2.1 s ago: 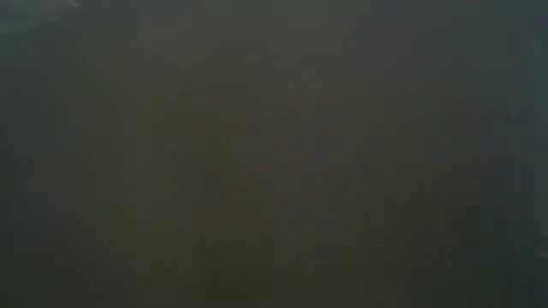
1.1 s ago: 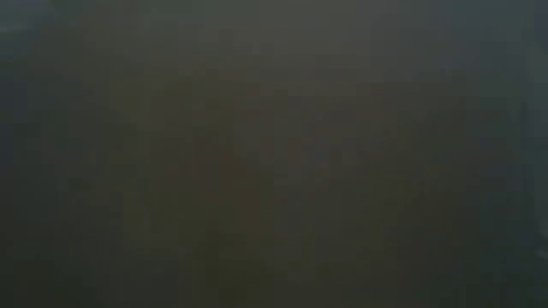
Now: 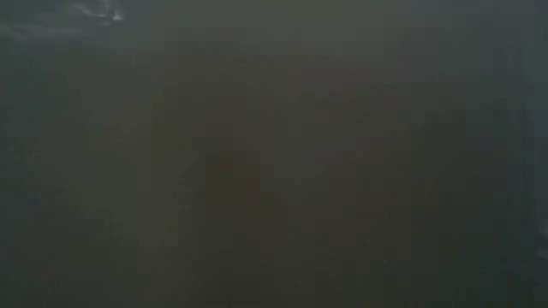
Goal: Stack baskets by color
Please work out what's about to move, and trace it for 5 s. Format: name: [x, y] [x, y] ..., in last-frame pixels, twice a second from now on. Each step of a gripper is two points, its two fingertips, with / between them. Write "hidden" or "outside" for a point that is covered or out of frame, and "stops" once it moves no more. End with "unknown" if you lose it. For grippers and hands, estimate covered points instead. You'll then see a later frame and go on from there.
white plastic basket: [274, 154] [274, 154] [274, 154] [274, 154] [274, 154] [274, 154] [274, 154] [274, 154] [247, 154] [213, 154] [179, 153]

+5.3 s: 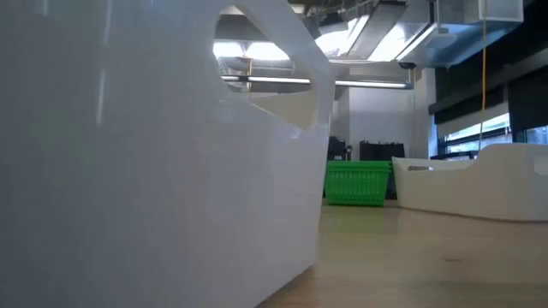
white plastic basket: [158, 152] [158, 152] [145, 154] [137, 156] [125, 156] [113, 156] [108, 155] [109, 154] [105, 154] [98, 151] [90, 151]
white plastic basket: hidden hidden hidden [151, 27] [136, 43] [128, 57] [122, 52] [127, 34] [115, 33] [101, 27] [94, 36]
black robot gripper: outside outside outside outside outside [164, 63]/[172, 67] [158, 68]/[167, 72] outside [141, 47]/[150, 50] outside [120, 53]/[128, 56]

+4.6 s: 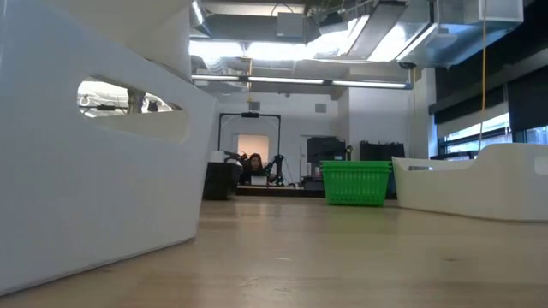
white plastic basket: [98, 26] [93, 38] [99, 57] [96, 74] [100, 106] [101, 118] stops
black robot gripper: outside [120, 53]/[128, 56] [130, 65]/[139, 69] [129, 86]/[138, 89] [133, 94]/[152, 99] [133, 77]/[163, 86] outside outside outside outside [437, 92]/[421, 89]

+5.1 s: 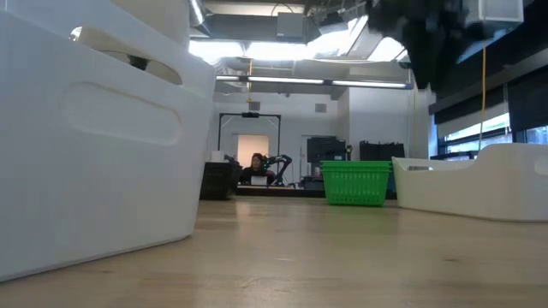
white plastic basket: [98, 156] [98, 156] [98, 156] [98, 156] [98, 156] [98, 156] [98, 156] [100, 153] [103, 150] [106, 147] [151, 158]
white plastic basket: [101, 118] [101, 118] [101, 118] [101, 118] [101, 118] [101, 118] [101, 118] [103, 116] [107, 113] [110, 110] [155, 119]
white plastic basket: [479, 184] [479, 184] [481, 184] [484, 184] [473, 134] [395, 68] [269, 20] [216, 11] [181, 12] [146, 13] [197, 21]
green plastic basket stack: [356, 182] [356, 182] [356, 182] [356, 182] [346, 182] stops
black robot gripper: [437, 92]/[421, 89] [427, 160]/[414, 158] [426, 192]/[432, 188] [430, 194]/[435, 191] [415, 141]/[421, 139] [379, 83]/[387, 82] outside outside outside outside outside

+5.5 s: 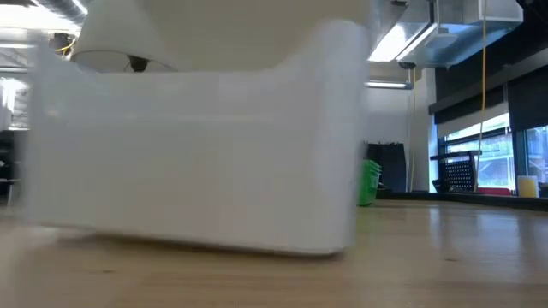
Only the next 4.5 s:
white plastic basket: [195, 169] [208, 171] [222, 172] [230, 174] [230, 174] [233, 174] [242, 175] [252, 176] [253, 176] [245, 175]
white plastic basket: [200, 128] [213, 131] [225, 134] [233, 135] [233, 135] [236, 136] [245, 139] [253, 141] [255, 143] [247, 144]
white plastic basket: [248, 30] [266, 33] [285, 37] [297, 35] [283, 27] [257, 24] [259, 29] [260, 35] [257, 38] [247, 50]
black robot gripper: outside outside outside [252, 37]/[256, 33] [258, 25]/[262, 21] outside outside [208, 27]/[213, 26] [210, 28]/[215, 27] [210, 43]/[215, 41]

